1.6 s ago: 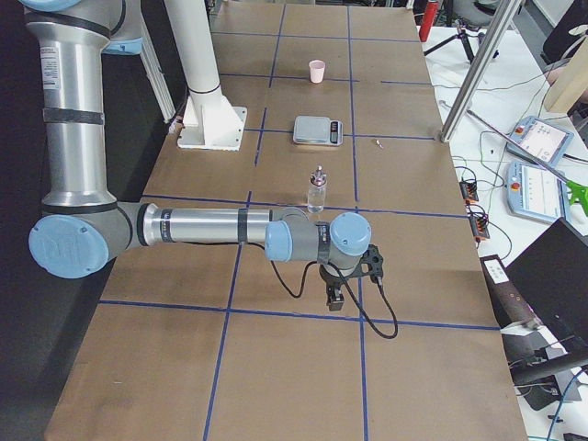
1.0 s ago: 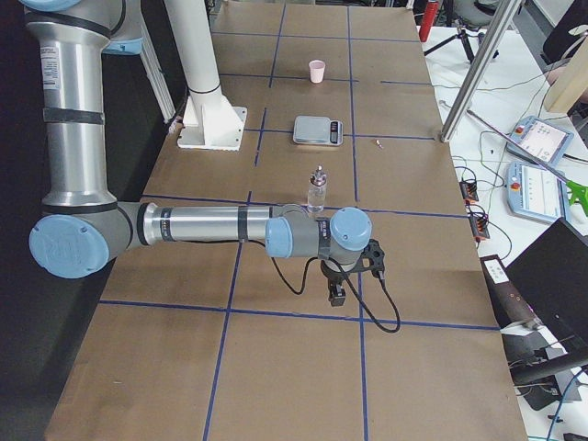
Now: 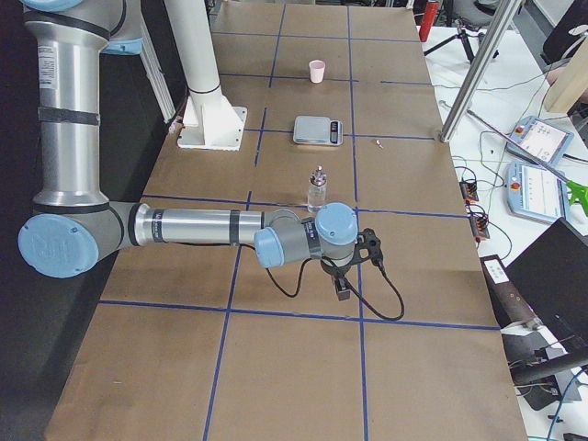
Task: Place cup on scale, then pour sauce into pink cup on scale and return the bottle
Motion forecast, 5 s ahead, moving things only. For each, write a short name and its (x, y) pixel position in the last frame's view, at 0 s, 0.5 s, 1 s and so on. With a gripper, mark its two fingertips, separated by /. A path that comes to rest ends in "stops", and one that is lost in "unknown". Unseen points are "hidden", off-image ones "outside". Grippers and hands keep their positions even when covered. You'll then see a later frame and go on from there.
pink cup: (317, 72) (317, 72) (317, 72) (317, 72) (317, 72) (317, 72) (319, 72) (324, 78) (321, 94) (313, 114) (313, 116)
robot's left gripper: outside/(343, 6) (345, 14)/(340, 20) (336, 31)/(334, 37) (325, 52)/(325, 58) (321, 57)/(320, 65) (318, 64)/(317, 68) (318, 66)/(318, 67) (325, 73)/(325, 74) (316, 101)/(316, 101) (311, 108)/(311, 108) (311, 109)/(311, 109)
robot's right gripper: (331, 263)/(341, 292) (332, 257)/(340, 287) (332, 252)/(339, 281) (330, 250)/(338, 279) stops

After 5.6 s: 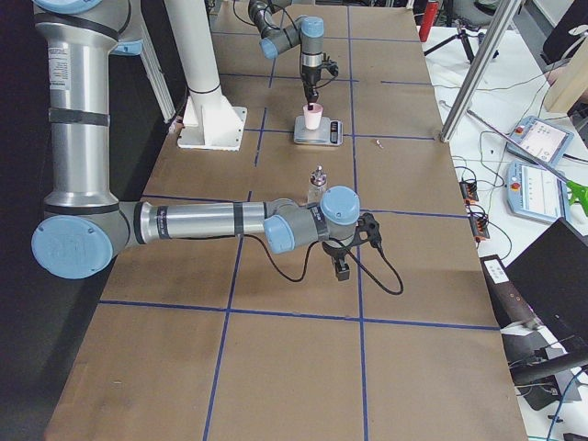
robot's left gripper: (311, 110)/(311, 110) (312, 111)/(313, 113) (316, 97)/(319, 100) (321, 89)/(325, 92) (336, 71)/(338, 74) (353, 47)/(354, 51) (354, 35)/(354, 40) (355, 32)/(354, 37) (352, 30)/(351, 36) stops
robot's right gripper: (331, 246)/(339, 274) (331, 245)/(339, 273) (333, 219)/(340, 245) (318, 174)/(324, 200) (299, 171)/(303, 194) (295, 174)/(296, 195) (308, 181)/(307, 202) (307, 181)/(307, 201) (309, 183)/(309, 202) stops

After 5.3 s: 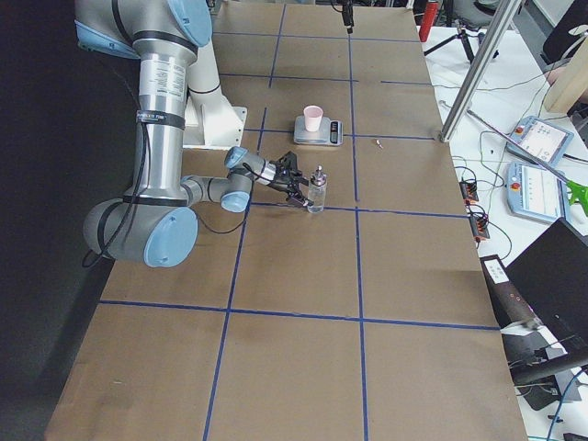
clear sauce bottle with metal spout: (316, 191) (316, 191) (316, 191) (316, 191) (318, 190) (321, 186) (324, 163) (325, 139) (321, 135) (317, 132) (317, 130)
robot's right gripper: (311, 186)/(313, 204) (312, 187)/(314, 205) (318, 183)/(320, 201) (320, 184)/(322, 202) (324, 187)/(326, 200) (329, 177)/(332, 189) (333, 153)/(337, 163) (329, 137)/(333, 142) (318, 132)/(323, 131) (316, 133)/(322, 127) (320, 136)/(326, 127)

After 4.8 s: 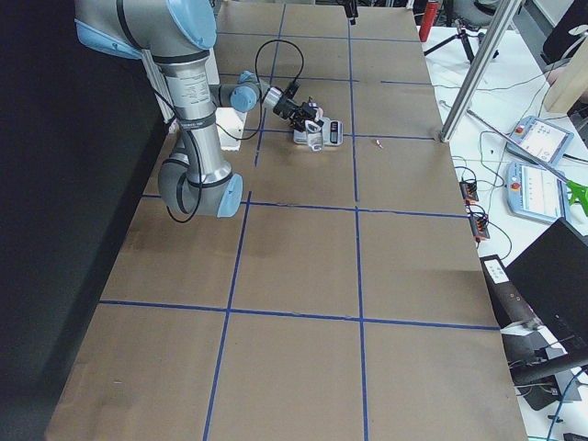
clear sauce bottle with metal spout: (314, 130) (320, 131) (324, 129) (326, 126) (327, 125) (328, 123) (328, 122) (324, 123) (320, 130) (317, 151) (313, 171)
robot's right gripper: (317, 135)/(324, 127) (323, 136)/(329, 126) (327, 136)/(333, 123) (330, 131)/(336, 117) (331, 131)/(336, 116) (331, 131)/(336, 115) (332, 130)/(338, 114) (331, 129)/(336, 118) (326, 129)/(328, 130) (324, 140)/(324, 150) (320, 169)/(317, 181)

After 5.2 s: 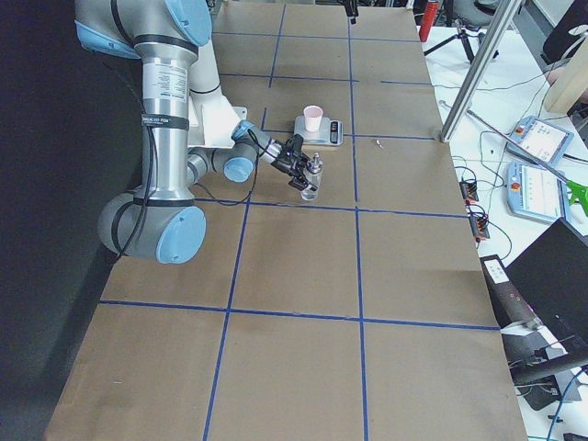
robot's left gripper: (357, 18)/(354, 24) (357, 17)/(355, 24) (357, 17)/(355, 24) (357, 17)/(355, 24) (357, 17)/(355, 24) (358, 16)/(355, 23) (357, 16)/(355, 22) (356, 19)/(353, 26) (356, 20)/(351, 26) (359, 5)/(355, 11) outside
robot's right gripper: (320, 177)/(317, 189) (319, 182)/(316, 195) (319, 183)/(316, 196) (318, 184)/(315, 196) (317, 180)/(313, 198) (309, 176)/(305, 193) (293, 175)/(290, 193) (281, 191)/(279, 208) (289, 209)/(291, 227) (312, 238)/(317, 260) (335, 260)/(344, 287)

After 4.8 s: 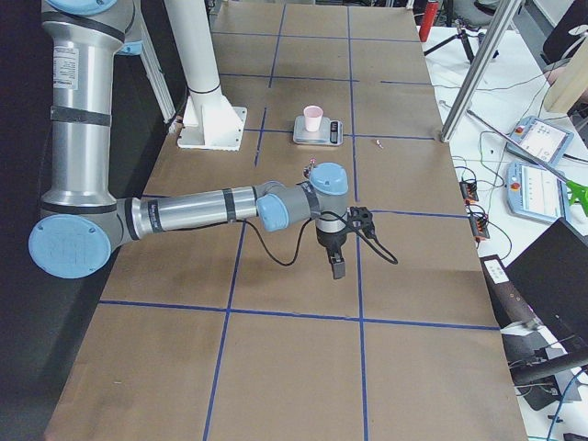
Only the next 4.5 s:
robot's left gripper: outside outside outside/(338, 1) outside stops
robot's right gripper: (329, 252)/(336, 276) (337, 266)/(343, 296) (338, 264)/(342, 295) (337, 264)/(341, 296) (329, 270)/(332, 301) (326, 272)/(328, 304) (327, 270)/(329, 302) stops

